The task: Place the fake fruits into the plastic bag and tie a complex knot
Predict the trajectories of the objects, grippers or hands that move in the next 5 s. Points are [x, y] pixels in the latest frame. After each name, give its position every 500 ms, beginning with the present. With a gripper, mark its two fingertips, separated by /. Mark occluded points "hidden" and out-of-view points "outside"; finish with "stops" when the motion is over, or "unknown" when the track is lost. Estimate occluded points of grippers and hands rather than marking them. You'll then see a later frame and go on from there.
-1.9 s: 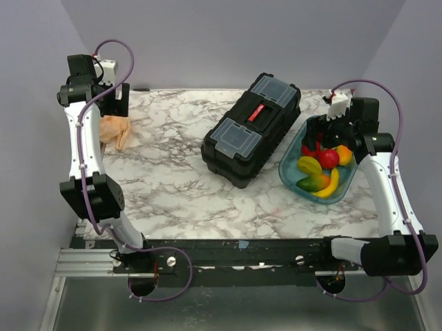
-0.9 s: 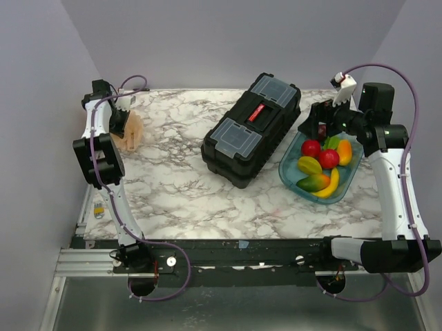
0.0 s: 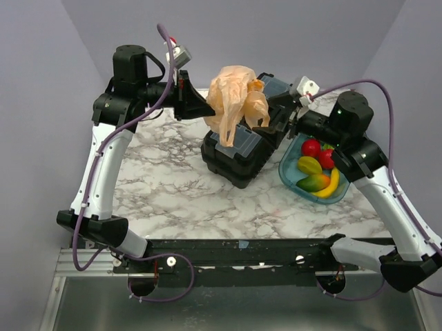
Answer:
peach plastic bag: [236, 101] [243, 119] [248, 115] [265, 122] [283, 132] [246, 116] [242, 111] [242, 132] [245, 152] [248, 160] [249, 162]
robot's left gripper: [215, 110]/[215, 110] [236, 131]/[236, 131] [217, 153]/[217, 153] [200, 128]/[208, 162] [242, 121]/[249, 137] [204, 110]/[204, 110] [190, 95]/[190, 96] [212, 111]/[212, 111] [225, 119]/[225, 120] [222, 159]/[222, 163] [200, 124]/[214, 145]
robot's right gripper: [252, 127]/[267, 99] [247, 122]/[264, 98] [282, 78]/[282, 78] [291, 78]/[291, 78] [284, 82]/[284, 82] [304, 85]/[304, 85] [317, 109]/[317, 109] [291, 115]/[311, 96] [255, 131]/[268, 111] [255, 143]/[255, 143] [262, 144]/[263, 143]

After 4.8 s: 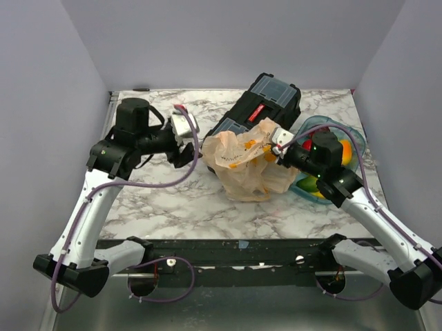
peach plastic bag: [249, 163] [248, 161] [245, 160] [234, 177] [234, 177] [239, 169] [253, 141] [253, 115] [243, 112] [240, 109] [238, 111]
robot's left gripper: [199, 138]/[205, 156] [212, 133]/[228, 144] [216, 140]/[216, 140] [213, 151]/[213, 151] [211, 152]/[211, 152] [205, 149]/[205, 150] [202, 131]/[202, 132] [199, 115]/[199, 115] [194, 112]/[194, 112] [192, 107]/[192, 107] [168, 81]/[184, 99]
robot's right gripper: [265, 144]/[265, 144] [262, 141]/[262, 141] [262, 163]/[275, 136] [252, 145]/[268, 122] [254, 176]/[269, 159] [269, 163]/[269, 163] [294, 89]/[295, 89] [278, 93]/[294, 83] [278, 105]/[294, 93] [277, 103]/[285, 97] [282, 102]/[282, 102]

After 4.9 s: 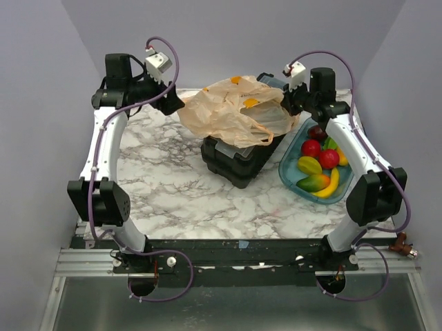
peach plastic bag: [238, 111] [242, 113] [240, 114] [228, 118] [221, 140] [225, 155] [229, 159] [230, 172] [234, 188] [238, 204] [237, 208]
robot's left gripper: [170, 91]/[184, 103] [232, 89]/[236, 121] [216, 132]/[216, 132] [202, 135]/[202, 135] [201, 132]/[201, 132] [201, 136]/[201, 136] [202, 139]/[202, 139] [198, 149]/[198, 149] [193, 136]/[199, 141] [162, 146]/[182, 161] [175, 164]/[191, 190]
robot's right gripper: [281, 103]/[282, 103] [281, 99]/[281, 99] [291, 103]/[292, 103] [281, 111]/[299, 94] [227, 132]/[235, 103] [229, 152]/[235, 121] [235, 171]/[239, 146] [251, 163]/[251, 163] [243, 176]/[243, 176] [241, 180]/[241, 180] [237, 181]/[237, 181]

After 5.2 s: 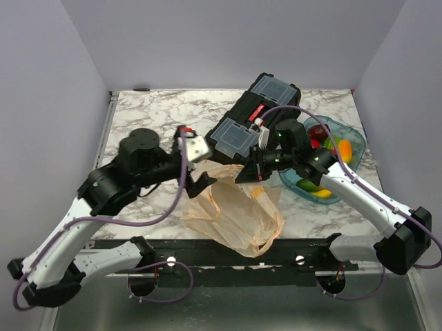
peach plastic bag: [235, 208] [228, 202] [229, 200] [236, 196] [232, 194] [229, 206] [225, 214] stops
green and orange mango: [314, 183] [314, 183] [314, 183] [314, 183] [314, 183] [314, 183] [314, 183] [314, 183] [314, 179] [300, 162] [234, 162]
robot's left gripper: [202, 149]/[216, 179] [192, 161]/[205, 186] [191, 182]/[191, 183] [205, 183]/[205, 183] [196, 177]/[196, 177] [197, 180]/[198, 180] [198, 180]/[198, 180] [198, 178]/[199, 178] [198, 178]/[199, 178] [199, 179]/[199, 179] [203, 176]/[203, 176]
robot's right gripper: [236, 180]/[236, 180] [236, 179]/[236, 179] [239, 180]/[239, 180] [252, 183]/[266, 165] [276, 198]/[286, 180] [259, 169]/[274, 147] [305, 180]/[320, 168] [309, 192]/[315, 173] [309, 189]/[311, 172] [298, 151]/[303, 136] [217, 185]/[216, 169]

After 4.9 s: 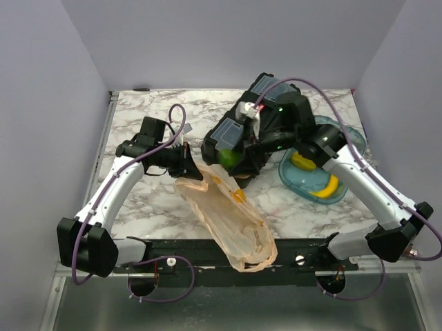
peach plastic bag: [227, 215] [226, 212] [226, 209] [225, 206] [216, 212] [214, 213] [214, 214] [213, 210] [212, 200] [216, 196] [218, 193]
green and orange mango: [233, 159] [235, 176] [237, 193] [239, 210] [218, 219] [213, 220] [214, 220] [211, 218] [205, 210] [207, 204] [208, 202]
robot's left gripper: [203, 177]/[203, 177] [200, 177]/[201, 177] [195, 181]/[195, 181] [196, 180]/[196, 180] [196, 179]/[196, 179] [196, 179]/[196, 179] [196, 181]/[196, 181] [193, 181]/[193, 181] [181, 176]/[181, 176] [185, 169]/[185, 169] [188, 165]/[188, 165]
robot's right gripper: [228, 172]/[228, 156] [224, 205]/[221, 188] [248, 212]/[245, 196] [236, 219]/[233, 203] [251, 219]/[252, 192] [256, 231]/[253, 205] [254, 257]/[235, 237] [238, 240]/[237, 240] [260, 222]/[260, 222] [256, 222]/[251, 190] [235, 186]/[242, 153]

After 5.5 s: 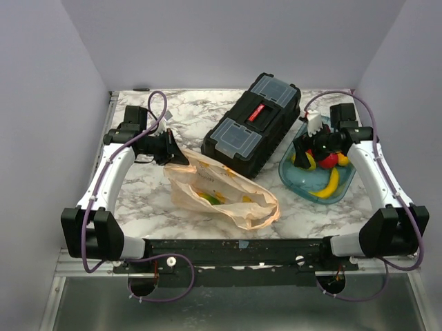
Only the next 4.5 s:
yellow starfruit: [303, 160] [303, 161] [296, 152] [257, 126] [214, 179] [225, 197] hidden hidden [233, 203] [233, 203]
robot's right gripper: [295, 163]/[311, 152] [295, 166]/[310, 154] [299, 169]/[308, 161] [247, 130]/[254, 117] [216, 191]/[218, 177] [232, 204]/[233, 188] [228, 197]/[230, 172] [272, 122]/[289, 105] [320, 160]/[340, 149] [320, 163]/[337, 153]

